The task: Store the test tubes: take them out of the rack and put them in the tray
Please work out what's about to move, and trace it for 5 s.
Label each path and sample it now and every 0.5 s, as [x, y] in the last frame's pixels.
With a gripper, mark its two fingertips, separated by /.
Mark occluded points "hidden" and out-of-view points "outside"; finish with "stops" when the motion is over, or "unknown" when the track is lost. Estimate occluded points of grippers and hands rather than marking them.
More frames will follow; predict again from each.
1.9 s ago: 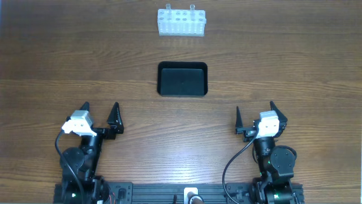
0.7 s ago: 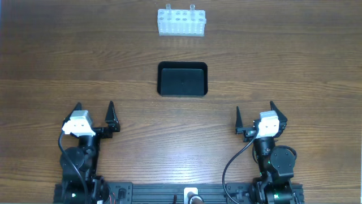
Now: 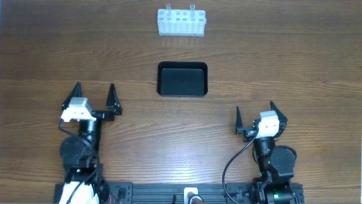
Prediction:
robot's left gripper: [82, 82]/[113, 83] [117, 39]/[146, 46] [153, 1]/[180, 10] outside/[187, 3] [166, 7]/[192, 9] [163, 6]/[188, 7] [158, 5]/[182, 5] [162, 7]/[178, 7] [162, 7]/[178, 6] [164, 5]/[182, 6] [165, 5]/[181, 6]

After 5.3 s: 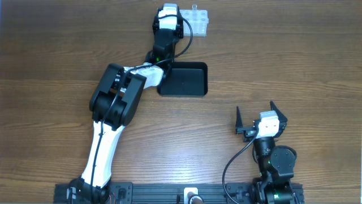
robot's left gripper: [166, 5]/[179, 6] [167, 6]/[179, 7] [169, 7]/[178, 8] [170, 7]/[177, 8] [171, 7]/[176, 8] [172, 7]/[175, 8] [172, 7]/[175, 8] outside outside [174, 36]/[177, 36] [177, 57]/[180, 57]

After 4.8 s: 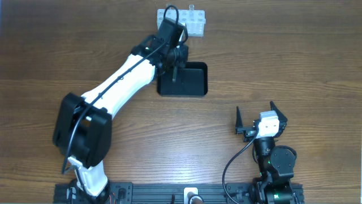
clear test tube: [175, 69] [169, 74] [166, 79] [165, 81] [167, 82] [174, 82] [180, 82] stops
robot's left gripper: [179, 51]/[182, 52] [171, 57]/[174, 57] [168, 64]/[170, 64] [167, 66]/[170, 66] [166, 66]/[171, 67] [165, 66]/[172, 66] [161, 17]/[178, 17] outside [157, 4]/outside [155, 1]/outside outside

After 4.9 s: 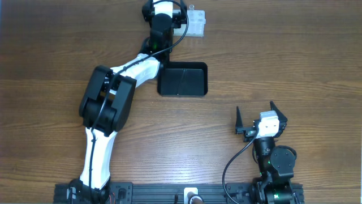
robot's left gripper: outside outside/[185, 2] [162, 1]/[181, 2] [164, 1]/[176, 2] [163, 2]/[175, 3] [165, 2]/[174, 3] [166, 3]/[173, 3] [167, 3]/[172, 3] [168, 3]/[172, 3] [169, 3]/[172, 3] outside

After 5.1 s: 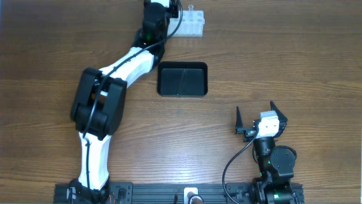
clear test tube: hidden hidden [170, 66] [169, 71] [167, 77] [167, 80] [170, 81] [174, 80] stops
robot's left gripper: outside outside [167, 33]/[170, 33] [171, 56]/[174, 56] [169, 60]/[172, 60] [169, 64]/[171, 64] [167, 65]/[173, 65] [161, 62]/[179, 63] [135, 8]/[167, 7] outside [64, 72]/[103, 77]

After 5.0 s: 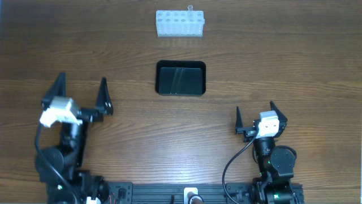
robot's left gripper: [64, 72]/[103, 77] [78, 93]/[111, 98] [91, 99]/[120, 102] [93, 102]/[121, 104] stops
robot's right gripper: [239, 107]/[270, 102] [239, 107]/[270, 102] [239, 107]/[270, 102] [239, 107]/[270, 102] [239, 107]/[270, 102] [239, 107]/[270, 102] [239, 94]/[271, 88] [228, 49]/[257, 44] [186, 18]/[214, 16] [177, 9]/[203, 12] [179, 11]/[205, 14]

